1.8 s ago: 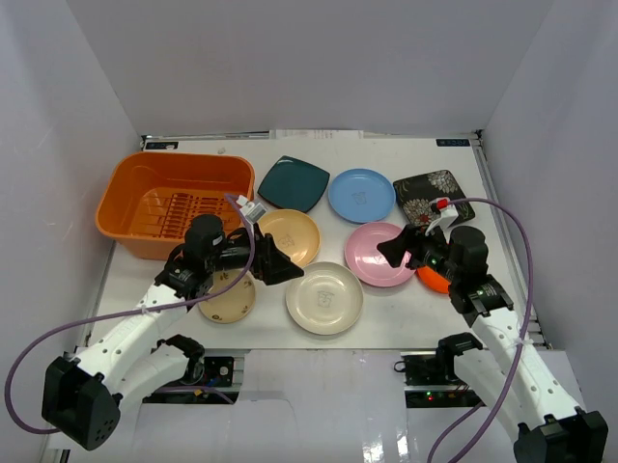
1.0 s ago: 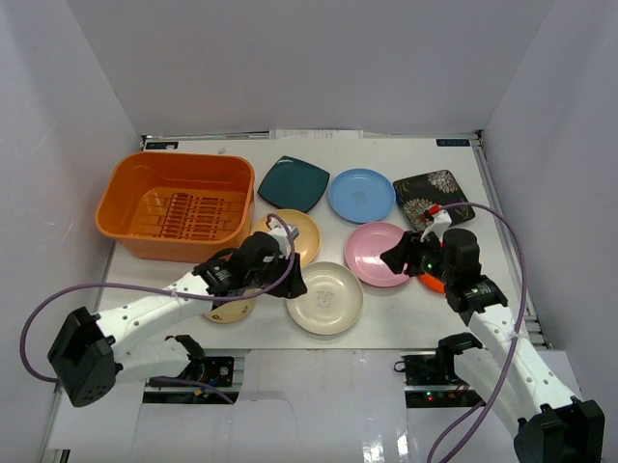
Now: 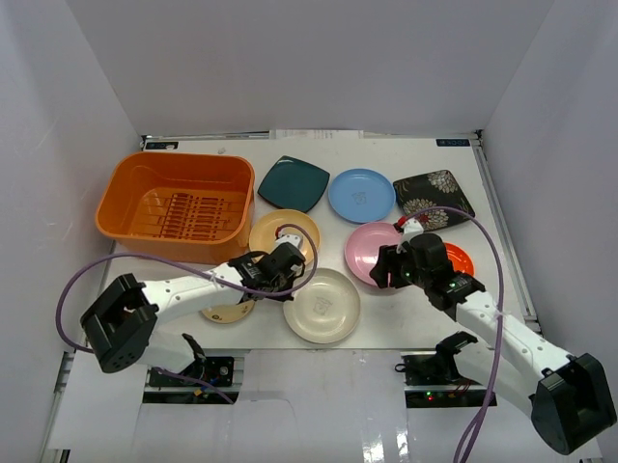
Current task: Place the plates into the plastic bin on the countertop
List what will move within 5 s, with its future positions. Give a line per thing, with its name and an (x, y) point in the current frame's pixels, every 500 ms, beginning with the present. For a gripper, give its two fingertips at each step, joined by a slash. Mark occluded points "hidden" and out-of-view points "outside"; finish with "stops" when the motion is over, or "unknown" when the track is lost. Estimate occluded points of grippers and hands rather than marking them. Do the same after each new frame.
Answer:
cream round plate: (322, 306) (306, 236) (239, 206) (184, 189) (193, 214) stops
pink round plate: (380, 254) (380, 254) (382, 254) (382, 255) (384, 255) (371, 256) (352, 260) (346, 259) (308, 196) (189, 177) (186, 205)
small orange plate: (445, 268) (445, 268) (445, 268) (445, 268) (451, 269) (458, 270) stops
robot's left gripper: (287, 292)/(287, 292) (268, 236)/(268, 236) (164, 187)/(164, 187) (149, 202)/(149, 202) (149, 203)/(163, 191) (243, 205)/(258, 203) (299, 250)/(319, 249) (316, 255)/(316, 255) (276, 201)/(276, 201) (158, 194)/(158, 194) (154, 216)/(159, 208)
robot's right gripper: (370, 273)/(386, 269) (364, 272)/(377, 267) (357, 276)/(374, 269) (349, 273)/(370, 262) (357, 278)/(366, 272) (346, 280)/(346, 280) (336, 286)/(336, 286) (328, 292)/(328, 292) (329, 285)/(349, 258) (341, 272)/(360, 258) (331, 262)/(356, 255)

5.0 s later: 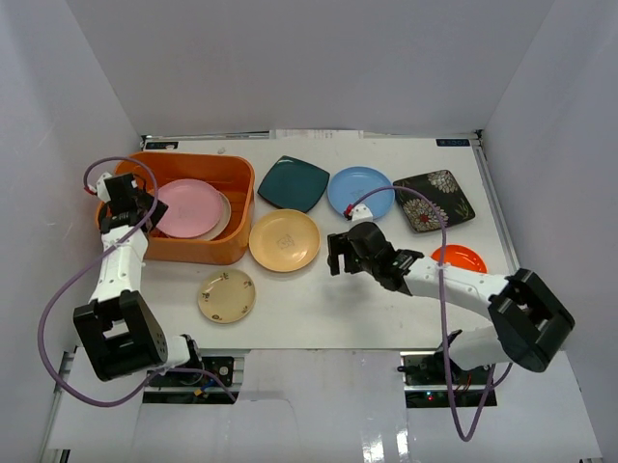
pink round plate: (187, 208) (199, 213) (199, 213) (199, 213) (199, 213) (199, 213) (199, 213) (199, 213) (200, 215) (201, 217) hidden
yellow round plate: (285, 240) (285, 240) (300, 254) (314, 263) (316, 260) (304, 211) (221, 157) (170, 184) (189, 207) (200, 215) (202, 216)
blue round plate: (360, 194) (360, 194) (360, 194) (360, 194) (360, 194) (360, 194) (360, 194) (360, 194) (357, 196) (358, 178) (339, 186)
robot's left gripper: (154, 218)/(161, 207) (166, 200)/(180, 184) (231, 217)/(248, 214) (258, 262)/(275, 262) (285, 266)/(285, 266) (278, 206)/(278, 206) (187, 177)/(187, 177) (146, 207)/(146, 207) (145, 224)/(158, 205) (168, 202)/(187, 183) (278, 191)/(299, 191)
robot's right gripper: (328, 260)/(354, 254) (315, 242)/(333, 241) (326, 242)/(326, 242) (351, 251)/(351, 251) (349, 256)/(350, 256) (360, 208)/(379, 207) (392, 208)/(410, 214) (380, 206)/(396, 212) (381, 209)/(387, 212) (391, 189)/(391, 189) (378, 181)/(378, 181)

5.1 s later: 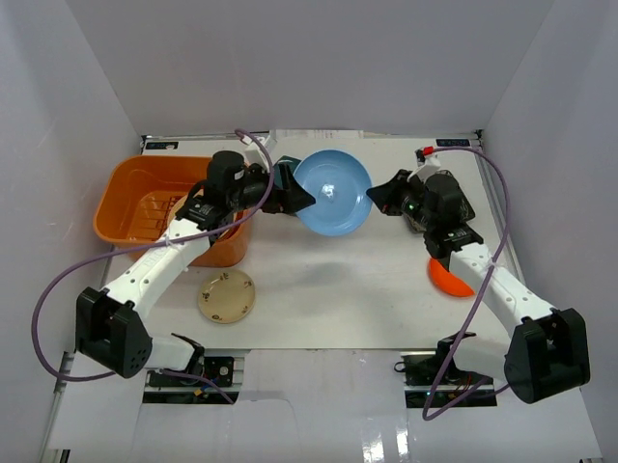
blue round plate: (331, 192) (300, 193) (204, 163) (179, 198) (190, 214) (200, 214) stops
dark teal square plate: (294, 184) (294, 184) (294, 184) (294, 184) (293, 184) (291, 183) (320, 197) (331, 209) (330, 220) (302, 212) (198, 186)
robot's left gripper: (293, 197)/(313, 199) (292, 192)/(296, 192) (172, 176)/(176, 173) (160, 216)/(171, 201) (144, 219)/(163, 194) (161, 204)/(182, 185) (238, 182)/(260, 179) (273, 211)/(293, 208) (305, 227)/(305, 227) (275, 216)/(275, 216) (179, 197)/(179, 197)
robot's right gripper: (368, 190)/(368, 190) (351, 199)/(365, 199) (345, 217)/(363, 217) (328, 211)/(344, 215) (312, 194)/(323, 204) (306, 197)/(309, 201) (335, 211)/(335, 211) (360, 227)/(360, 227) (359, 237)/(359, 237) (354, 231)/(362, 237) (355, 235)/(370, 237)

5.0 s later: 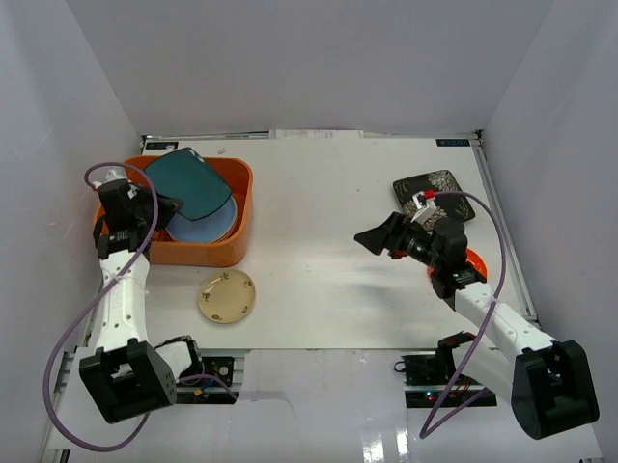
dark teal square plate: (187, 183) (185, 203) (195, 213) stops
black floral square plate: (434, 201) (434, 201) (434, 201) (433, 200) (422, 192) (391, 170) (344, 184) (323, 193) (210, 160) (180, 186) (185, 205)
robot's left gripper: (179, 201)/(179, 201) (175, 218)/(177, 215) (161, 220)/(183, 199) (160, 224)/(183, 203) (181, 181)/(213, 172) (267, 192)/(284, 188) (308, 204)/(319, 201) (309, 209)/(311, 208) (198, 178)/(200, 177) (173, 211)/(175, 209) (164, 226)/(183, 206)
robot's right gripper: (356, 235)/(372, 236) (376, 228)/(395, 232) (434, 199)/(448, 211) (453, 216)/(463, 233) (445, 211)/(445, 211) (418, 174)/(418, 174) (373, 186)/(373, 186) (367, 196)/(371, 203) (368, 205)/(376, 210) (356, 236)/(368, 238) (311, 271)/(326, 266)

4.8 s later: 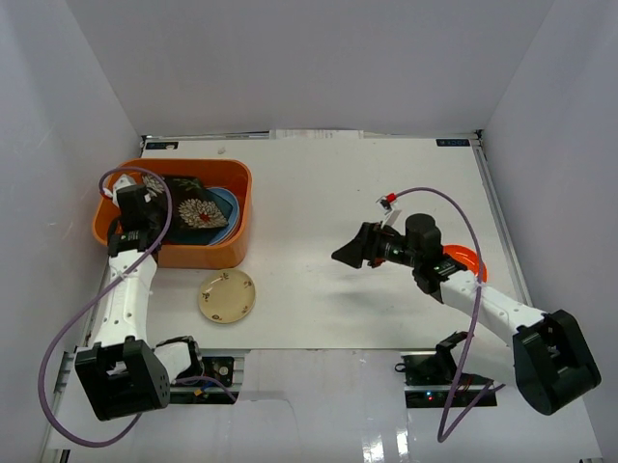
small beige patterned plate: (227, 295) (227, 295) (226, 296) (227, 298) (279, 279) (288, 266) (284, 244) (214, 197) (178, 207) (185, 212) (187, 212)
robot's left gripper: (175, 219)/(176, 217) (157, 225)/(179, 203) (150, 223)/(172, 200) (196, 191)/(221, 182) (252, 231)/(265, 233) (261, 258)/(268, 258) (265, 251)/(265, 251) (194, 197)/(194, 197) (157, 223)/(163, 216) (151, 216)/(171, 192) (240, 200)/(263, 196)
robot's right gripper: (333, 254)/(347, 250) (283, 287)/(299, 282) (254, 287)/(268, 285) (251, 289)/(251, 289) (311, 272)/(311, 272) (312, 259)/(312, 259) (317, 252)/(326, 252) (358, 245)/(372, 247) (381, 243)/(397, 247) (413, 241)/(440, 253) (477, 267)/(496, 291)

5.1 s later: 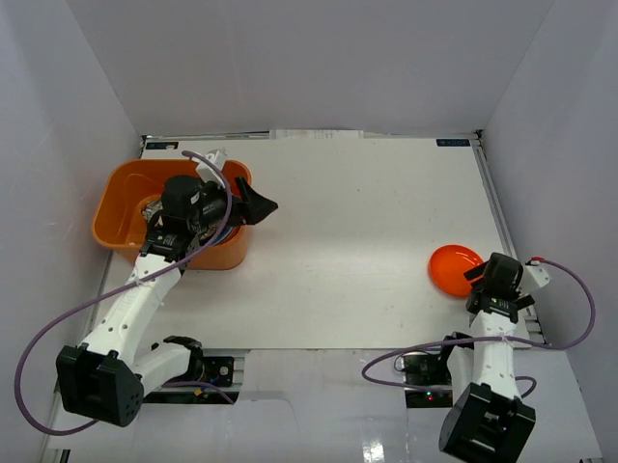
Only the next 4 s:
small orange plate: (458, 270) (440, 257) (387, 224) (337, 240) (331, 231) (241, 194) (188, 195) (189, 212) hidden
robot's left gripper: (254, 204)/(276, 204) (276, 213)/(292, 218) (291, 221)/(303, 225) (304, 232)/(316, 233) (316, 230)/(316, 230) (200, 175)/(200, 175) (172, 215)/(173, 214) (155, 221)/(174, 196) (234, 192)/(254, 195)
robot's right gripper: (479, 276)/(496, 302) (460, 273)/(460, 273) (415, 227)/(415, 227) (363, 234)/(363, 234) (361, 232)/(366, 232) (361, 242)/(377, 241) (356, 255)/(371, 253) (356, 257)/(373, 255) (386, 221)/(412, 219)

